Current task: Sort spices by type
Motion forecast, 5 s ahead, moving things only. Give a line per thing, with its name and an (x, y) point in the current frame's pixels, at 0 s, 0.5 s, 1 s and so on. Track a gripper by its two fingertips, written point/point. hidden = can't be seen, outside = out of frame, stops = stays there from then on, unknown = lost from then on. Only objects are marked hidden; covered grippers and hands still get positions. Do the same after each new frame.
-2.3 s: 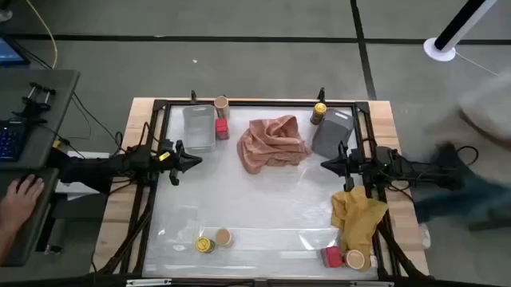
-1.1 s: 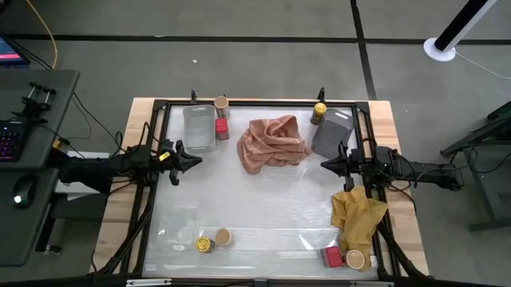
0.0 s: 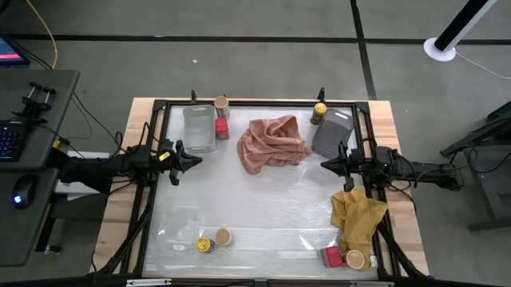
yellow-lidded dark spice jar: (318, 113) (318, 113) (318, 113) (318, 113) (318, 113) (318, 113) (318, 113) (317, 111) (315, 100) (335, 114) (334, 121)
robot's right gripper: (320, 165)/(320, 165) (320, 165)/(320, 165) (328, 153)/(328, 153) (321, 122)/(321, 122) (316, 100)/(317, 100) (313, 104)/(327, 103) (312, 107)/(327, 106) (311, 112)/(325, 110) (310, 98)/(319, 95) (330, 114)/(340, 108) (330, 119)/(341, 119)

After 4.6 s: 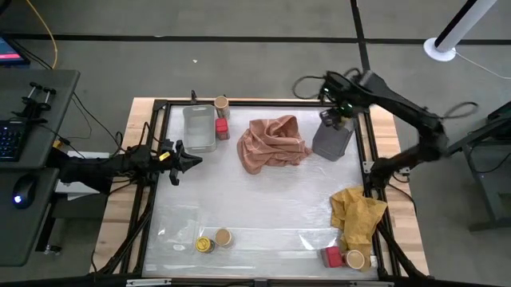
yellow-lidded dark spice jar: (340, 119) (333, 121) stops
robot's left gripper: (202, 160)/(202, 160) (202, 160)/(202, 160) (202, 160)/(202, 160) (202, 160)/(202, 160) (189, 136)/(189, 136) (204, 162)/(201, 168) (195, 211)/(191, 224) (202, 234)/(196, 248) (201, 238)/(193, 252) (205, 235)/(199, 251) (207, 235)/(201, 253)
robot's right gripper: (336, 119)/(347, 114) (331, 120)/(341, 120) (327, 118)/(339, 118) (328, 115)/(343, 113) (339, 95)/(355, 96) (340, 97)/(356, 96) (340, 99)/(356, 96) (334, 103)/(349, 100) (328, 107)/(343, 106) stops

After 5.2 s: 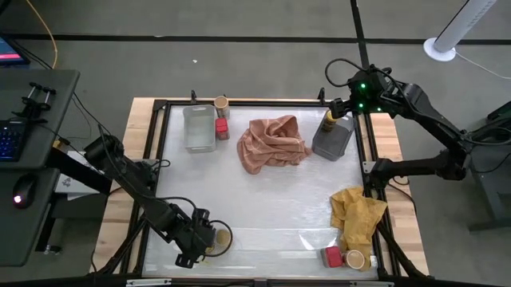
glass jar of orange spice: (206, 246) hidden (202, 224) (236, 169) (253, 163) (257, 163) (260, 163) (273, 159) (291, 147) (289, 156) (288, 165)
yellow jar lid: hidden hidden (195, 222) (225, 164) (243, 157) (248, 159) (248, 159) hidden (244, 182) stops
robot's left gripper: (207, 235)/(202, 253) (209, 235)/(205, 250) (201, 212)/(200, 224) (233, 161)/(235, 172) (250, 156)/(252, 167) (254, 155)/(256, 167) (255, 156)/(257, 168) (240, 154)/(241, 169) (235, 158)/(237, 172) (239, 175)/(237, 189) (240, 178)/(237, 191)
robot's right gripper: (329, 108)/(343, 105) (329, 108)/(343, 105) (318, 107)/(329, 103) (289, 144)/(288, 129) (263, 171)/(264, 153) (255, 175)/(256, 158) (255, 172)/(256, 162) (275, 167)/(275, 158) (288, 154)/(290, 146) (292, 171)/(294, 163) (286, 170)/(289, 163)

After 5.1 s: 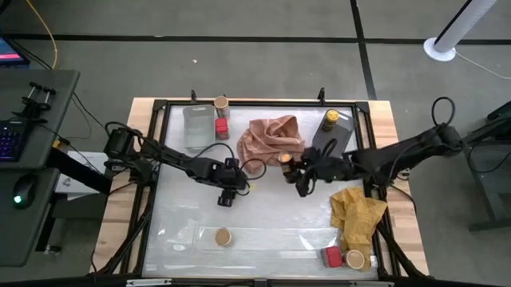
glass jar of orange spice: (287, 167) (281, 175) (270, 182) (264, 184) stops
robot's left gripper: (240, 178)/(237, 191) (243, 170)/(242, 184) (259, 167)/(260, 181) (265, 175)/(265, 180) (262, 177)/(262, 177) (265, 181)/(265, 181) (265, 179)/(265, 179) (252, 178)/(252, 178) (241, 179)/(240, 190) (242, 180)/(240, 190) (240, 187)/(240, 187)
robot's right gripper: (284, 173)/(288, 167) (279, 180)/(283, 175) (265, 186)/(269, 180) (260, 188)/(264, 181) (259, 188)/(264, 181) (258, 190)/(265, 180) (267, 186)/(274, 174) (273, 182)/(279, 169) stops

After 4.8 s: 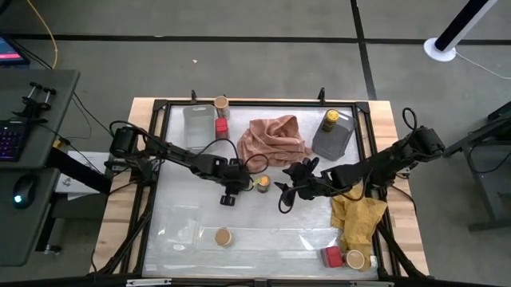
yellow jar lid: hidden (244, 171) (255, 165) (268, 158) (275, 159) (277, 162) (278, 164) (278, 165) (278, 164) stops
robot's left gripper: (241, 185)/(241, 189) (239, 182)/(239, 182) (255, 180)/(255, 180) (270, 165)/(270, 165) (275, 159)/(275, 159) (276, 159)/(276, 159) (277, 163)/(277, 163) stops
robot's right gripper: (275, 183)/(282, 172) (278, 175)/(285, 163) (276, 182)/(276, 168) (280, 187)/(281, 168) (286, 169)/(289, 151) (276, 173)/(278, 154) (273, 175)/(275, 155) (273, 174)/(275, 157) (273, 173)/(275, 158) (275, 171)/(277, 156) (276, 169)/(278, 154)

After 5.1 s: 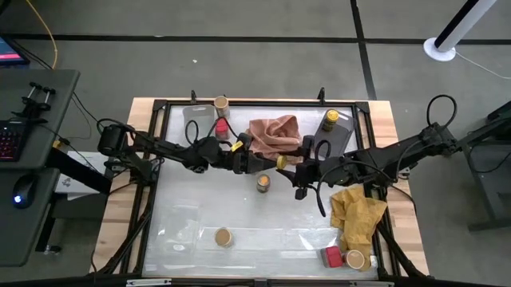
glass jar of orange spice: (263, 183) (263, 183) (263, 183) (263, 183) (264, 184) (269, 188) (274, 191) (275, 192) (275, 192) (277, 192) (281, 193)
yellow jar lid: (281, 162) (288, 158) (294, 163) (294, 163) (293, 164) (293, 168) (293, 172) (292, 175) stops
robot's left gripper: (279, 166)/(276, 167) (278, 174)/(276, 176) (255, 177)/(255, 180) (250, 179)/(250, 179) (256, 180)/(256, 180) (263, 181)/(263, 181) (273, 184)/(273, 184) (268, 175)/(268, 175) (264, 196)/(264, 196) (269, 194)/(269, 194) (276, 192)/(276, 192)
robot's right gripper: (277, 168)/(279, 153) (284, 164)/(286, 149) (291, 172)/(293, 157) (289, 170)/(292, 155) (288, 172)/(291, 158) (288, 173)/(291, 158) (289, 180)/(290, 166) (288, 183)/(289, 169) stops

